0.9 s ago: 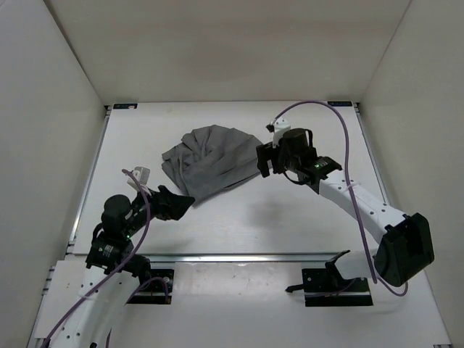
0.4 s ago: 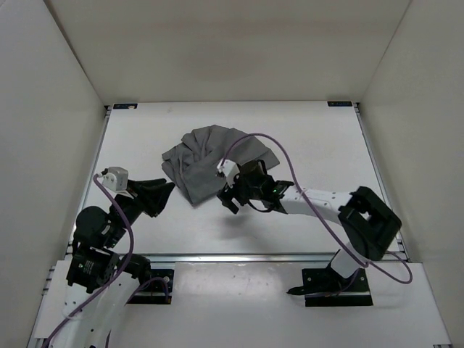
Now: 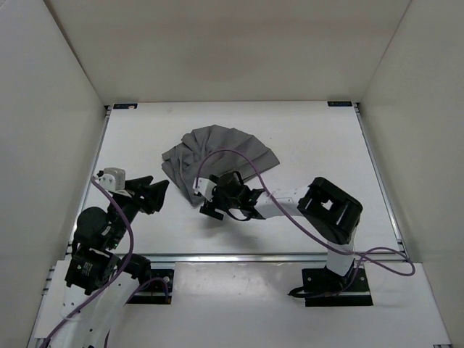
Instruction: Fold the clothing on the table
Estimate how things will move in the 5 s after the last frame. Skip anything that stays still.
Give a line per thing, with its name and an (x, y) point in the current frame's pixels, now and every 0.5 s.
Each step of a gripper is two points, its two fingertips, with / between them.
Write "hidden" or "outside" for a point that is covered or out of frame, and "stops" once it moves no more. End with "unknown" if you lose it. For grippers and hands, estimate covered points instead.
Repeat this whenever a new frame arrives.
grey pleated skirt: (215, 161) (215, 161) (230, 168) (238, 172) (239, 173) (239, 173) (242, 168) (246, 157) (242, 149) (240, 136) (238, 164)
left gripper: (169, 181)/(153, 177) (167, 182)/(149, 178) (182, 188)/(176, 185) (189, 193)/(183, 189) (188, 194)/(179, 187) (192, 187)/(183, 175) (190, 167)/(187, 163) (178, 135)/(175, 131) (179, 112)/(177, 109) (184, 139)/(183, 135) (188, 188)/(186, 184)
right gripper: (220, 220)/(201, 211) (198, 205)/(194, 202) (246, 194)/(245, 191) (265, 192)/(266, 188) (267, 193)/(268, 189) (267, 193)/(268, 189) (274, 177)/(274, 173) (289, 140)/(289, 137) (286, 107)/(286, 104) (279, 138)/(279, 135) (276, 184)/(276, 181)

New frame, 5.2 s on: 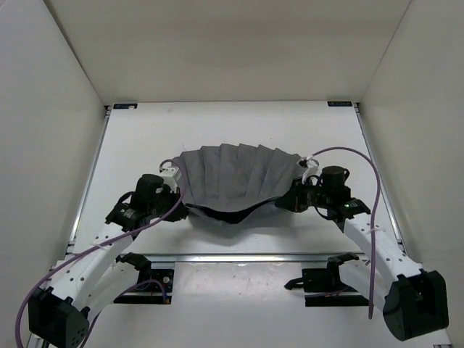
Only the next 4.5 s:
grey pleated skirt: (236, 182) (244, 185) (246, 184) (246, 184) (246, 183) (245, 183) (228, 183) (212, 183) stops
left gripper: (189, 211)/(188, 207) (193, 187)/(191, 185) (196, 168)/(192, 169) (196, 171)/(188, 171) (193, 196)/(187, 193) (193, 208)/(189, 204) (191, 208)/(188, 205) (190, 209)/(187, 205) (190, 198)/(178, 187) (194, 187)/(172, 168)
right gripper: (275, 204)/(276, 202) (283, 185)/(283, 181) (288, 166)/(283, 162) (299, 178)/(287, 171) (303, 201)/(290, 192) (294, 208)/(291, 205) (244, 204)/(241, 202) (196, 201)/(193, 199) (206, 196)/(194, 196) (236, 187)/(215, 184)

